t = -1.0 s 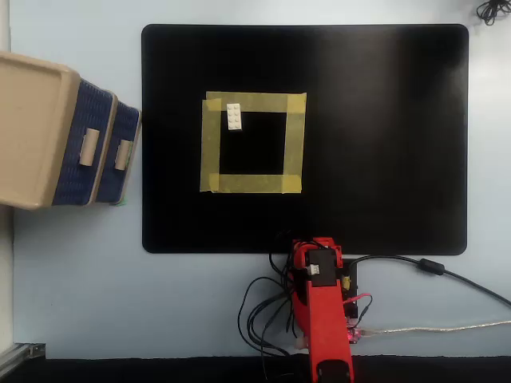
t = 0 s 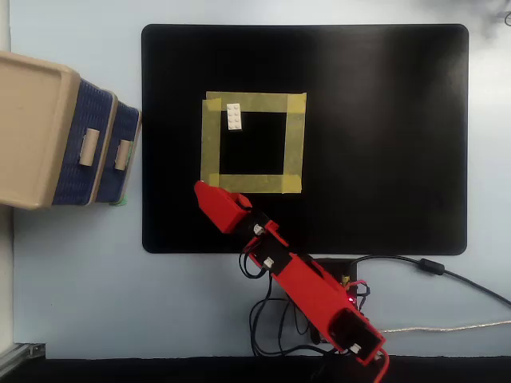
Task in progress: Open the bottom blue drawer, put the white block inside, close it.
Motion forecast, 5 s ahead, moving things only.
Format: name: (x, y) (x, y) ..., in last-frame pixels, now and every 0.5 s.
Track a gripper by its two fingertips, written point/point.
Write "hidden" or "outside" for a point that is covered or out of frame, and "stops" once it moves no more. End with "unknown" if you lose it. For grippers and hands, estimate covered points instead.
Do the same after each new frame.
bottom blue drawer: (92, 148) (92, 148) (92, 148) (92, 148) (141, 161) (141, 161) (141, 161) (141, 161) (141, 161) (136, 160) (125, 157)
white block: (234, 117) (234, 117) (234, 117) (234, 117) (234, 117) (234, 117) hidden hidden hidden (153, 157) hidden
red robot gripper: (196, 183)/(201, 184) (147, 159)/(166, 159) (117, 156)/(136, 153) (116, 153)/(130, 153) (167, 164)/(178, 164) (208, 156)/(251, 158) (224, 121)/(250, 114) (227, 120)/(242, 116) (193, 133)/(210, 133) (141, 155)/(160, 159) (141, 158)/(154, 158)

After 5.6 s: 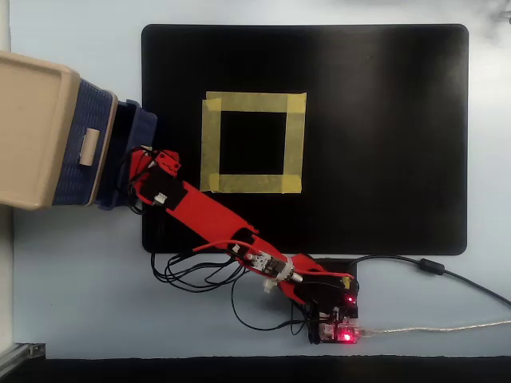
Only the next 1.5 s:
bottom blue drawer: (112, 153) (104, 151) (96, 150) (92, 148)
red robot gripper: (141, 162)/(147, 157) (204, 195)/(211, 192) (268, 229)/(275, 227) (307, 249)/(313, 247)

